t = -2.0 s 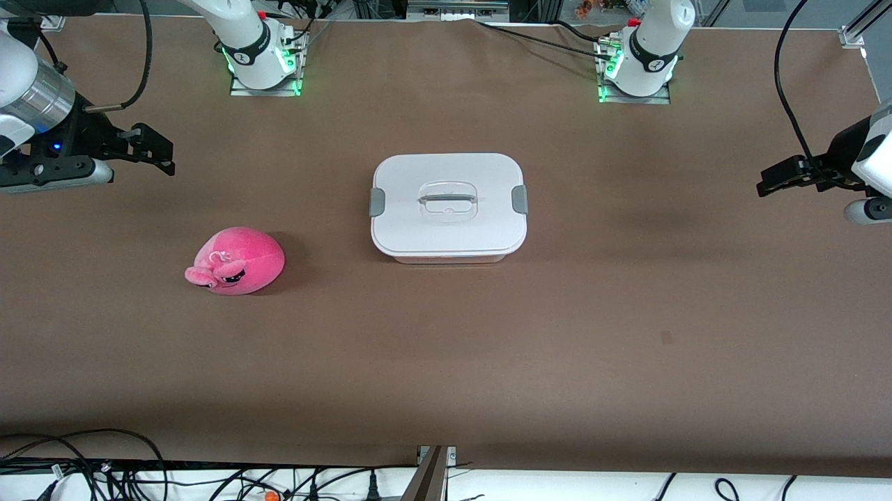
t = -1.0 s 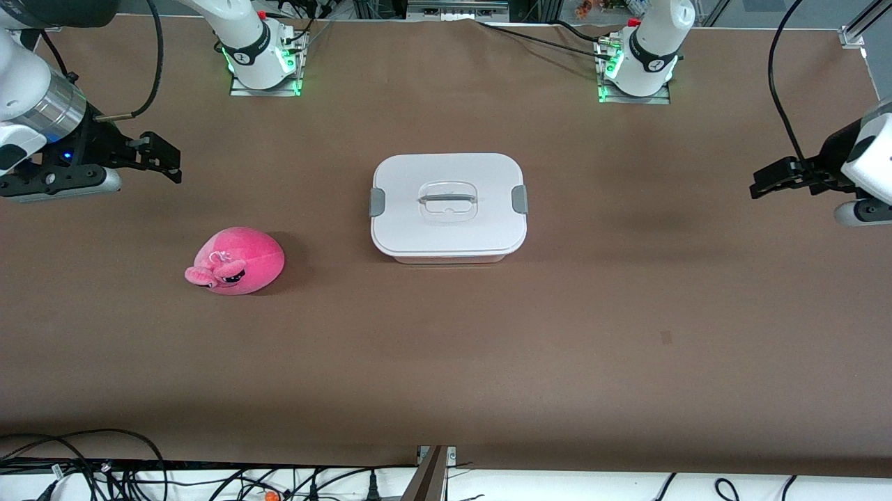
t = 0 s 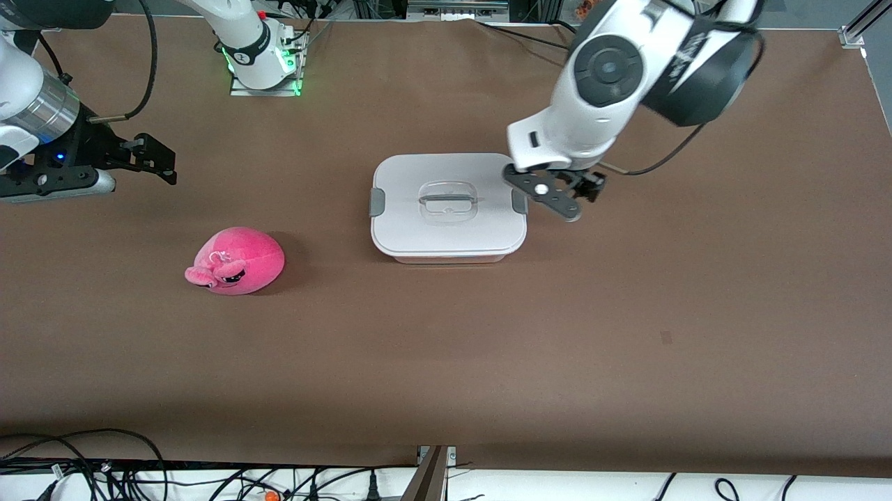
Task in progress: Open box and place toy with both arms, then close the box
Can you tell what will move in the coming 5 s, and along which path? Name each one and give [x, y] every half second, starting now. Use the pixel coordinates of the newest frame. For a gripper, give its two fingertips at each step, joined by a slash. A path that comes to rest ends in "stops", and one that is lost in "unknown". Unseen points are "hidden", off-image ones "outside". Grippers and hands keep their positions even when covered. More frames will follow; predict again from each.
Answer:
white box lid with handle: [449, 205] [449, 205] [449, 205] [449, 205] [449, 205] [449, 204] [450, 202] [525, 220] [607, 240] [666, 250] [672, 249]
pink plush toy: [237, 262] [237, 262] [237, 262] [237, 262] [237, 262] [236, 262] [234, 263] [262, 254] [293, 245] [364, 210] [399, 188]
robot's left gripper: [531, 170]/[573, 195] [463, 168]/[488, 202] [443, 177]/[456, 213] [440, 182]/[448, 217] [444, 189]/[449, 213] [446, 200]/[447, 203] [447, 197]/[448, 199] [473, 204]/[474, 207] [613, 235]/[616, 238] [677, 240]/[680, 242] [683, 238]/[687, 241]
robot's right gripper: [116, 186]/[172, 180] [118, 190]/[172, 186] [165, 240]/[213, 236] [192, 249]/[235, 245] [200, 257]/[241, 252] [206, 259]/[231, 255] [213, 261]/[223, 259] [209, 264]/[213, 262] [253, 252]/[257, 249] [360, 194]/[362, 191] [406, 175]/[407, 171]

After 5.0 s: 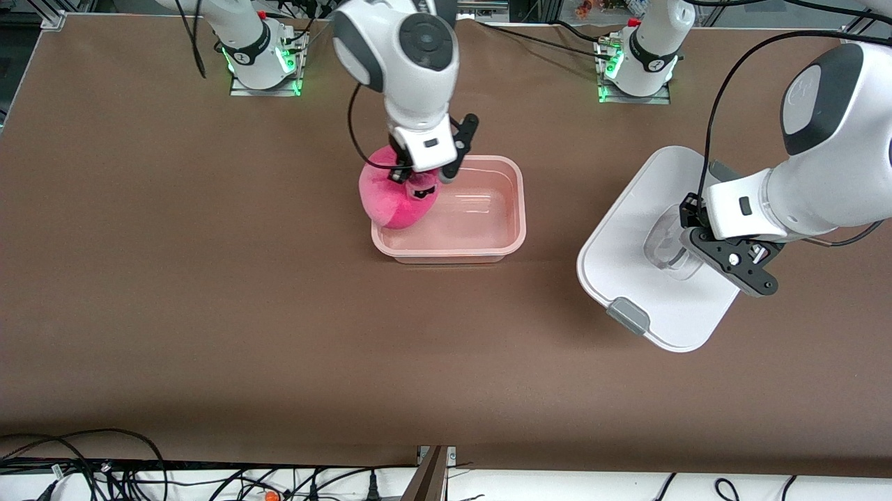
white box lid with handle: [672, 249] [670, 248] [667, 246] [665, 245] [663, 245] [641, 239] [532, 217] [488, 205] [444, 193] [444, 198] [446, 201]
pink plush toy: [399, 188] [410, 198] [417, 211] [426, 219] [437, 223] [454, 220] [454, 220] [454, 220] [454, 220] hidden hidden
robot's left gripper: [683, 238]/[686, 241] [682, 237]/[685, 240] [679, 236]/[682, 239] [676, 235]/[679, 238] [675, 235]/[678, 237] [650, 228]/[653, 231] [529, 195]/[531, 198] [444, 172]/[445, 175] [432, 180]/[433, 183] [445, 192]/[446, 195] [443, 196]/[444, 199]
robot's right gripper: [405, 175]/[406, 171] [417, 187]/[418, 183] [425, 200]/[427, 197] [435, 216]/[438, 208] [430, 224]/[447, 196] [331, 237]/[373, 206] [202, 193]/[259, 173] [160, 179]/[216, 165] [145, 178]/[200, 166] [142, 171]/[198, 162] [123, 173]/[180, 167]

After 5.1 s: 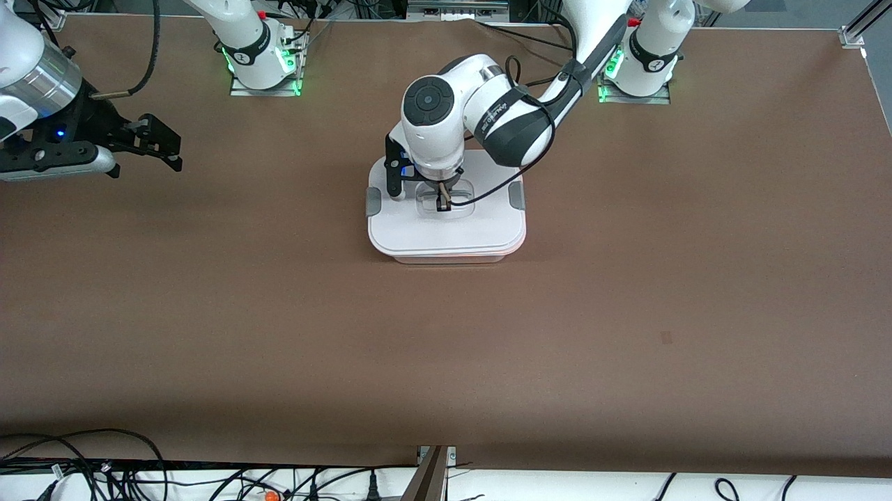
robot's left gripper: [443, 196]/[444, 199] [447, 199]/[447, 202] [447, 199]/[447, 202] [447, 200]/[447, 203] [447, 200]/[447, 203] [446, 195]/[448, 213] [456, 195]/[465, 236] [549, 222]/[575, 264] [697, 228]/[746, 266] [795, 219]/[857, 237] [785, 196]/[845, 195]
robot's right gripper: [120, 173]/[177, 168] [104, 175]/[163, 170] [102, 179]/[162, 174] [103, 189]/[163, 184] [107, 193]/[166, 188] [108, 193]/[167, 187] [108, 193]/[167, 187] [108, 193]/[167, 187] [109, 193]/[168, 188] [112, 195]/[171, 189] [123, 195]/[181, 189]

